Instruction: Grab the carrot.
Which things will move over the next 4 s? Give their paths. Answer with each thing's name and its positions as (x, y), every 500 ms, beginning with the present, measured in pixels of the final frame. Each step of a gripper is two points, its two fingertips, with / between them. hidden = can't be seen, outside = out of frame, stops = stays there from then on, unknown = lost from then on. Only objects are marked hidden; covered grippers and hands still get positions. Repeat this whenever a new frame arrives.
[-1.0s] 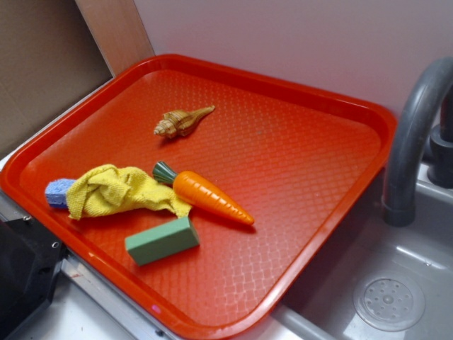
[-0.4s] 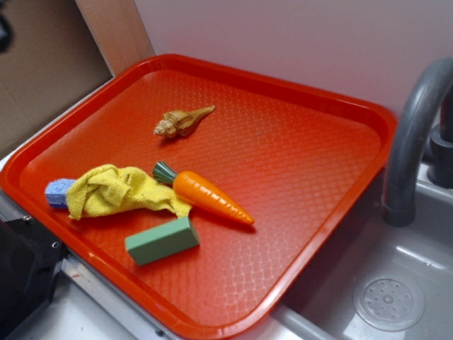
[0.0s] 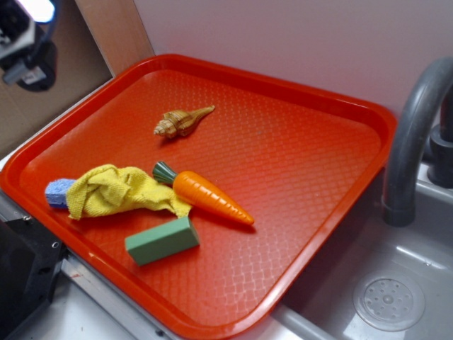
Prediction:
orange toy carrot: (202, 194) (202, 194) (202, 194) (202, 194) (202, 194) (202, 185) (200, 171) (137, 73) (98, 15)
yellow cloth: (120, 192) (120, 192) (120, 192) (120, 192) (119, 191) (121, 190) (125, 188) (132, 190) (136, 191)
robot's right gripper: (54, 8)/(56, 55) (132, 44)/(99, 102) (180, 97)/(145, 144) (199, 136)/(166, 178) (209, 162)/(175, 205) (220, 177)/(193, 211) (208, 153)/(191, 186) (139, 61)/(146, 92) (71, 3)/(99, 27)

